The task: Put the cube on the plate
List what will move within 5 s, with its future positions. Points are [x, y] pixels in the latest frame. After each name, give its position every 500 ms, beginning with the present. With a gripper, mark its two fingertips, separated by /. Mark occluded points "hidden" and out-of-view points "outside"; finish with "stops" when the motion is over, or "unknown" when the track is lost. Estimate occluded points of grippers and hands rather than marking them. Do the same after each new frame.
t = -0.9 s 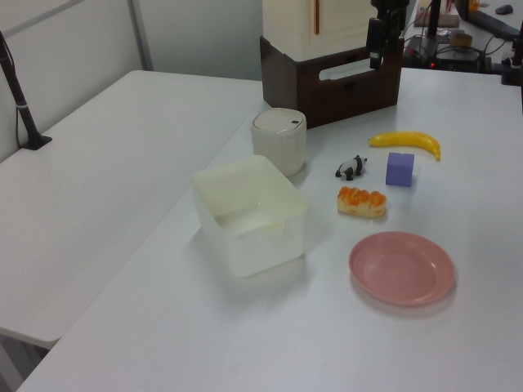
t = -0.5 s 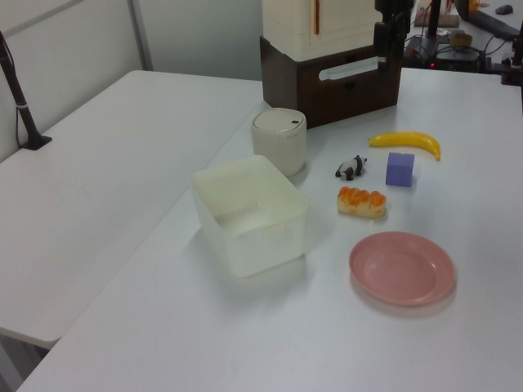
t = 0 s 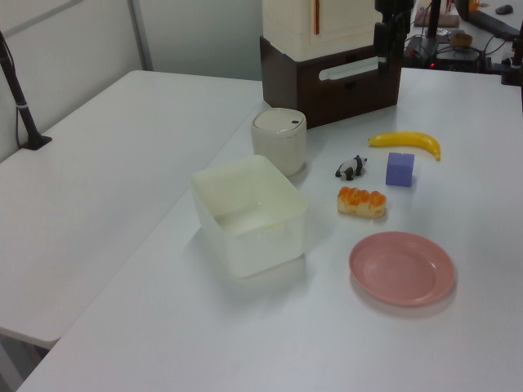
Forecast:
purple cube: [400, 169] [400, 169] [400, 169] [400, 169] [399, 168] [393, 169] [400, 213] [410, 260] [415, 270] stops
gripper: [397, 58]/[383, 73] [404, 70]/[396, 84] [413, 122]/[406, 139] [409, 150]/[404, 168] [408, 159]/[406, 170] [401, 156]/[401, 167] [401, 197]/[408, 212] [406, 235]/[418, 259] [384, 195]/[392, 224] [369, 104]/[360, 125] [389, 51]/[373, 66]

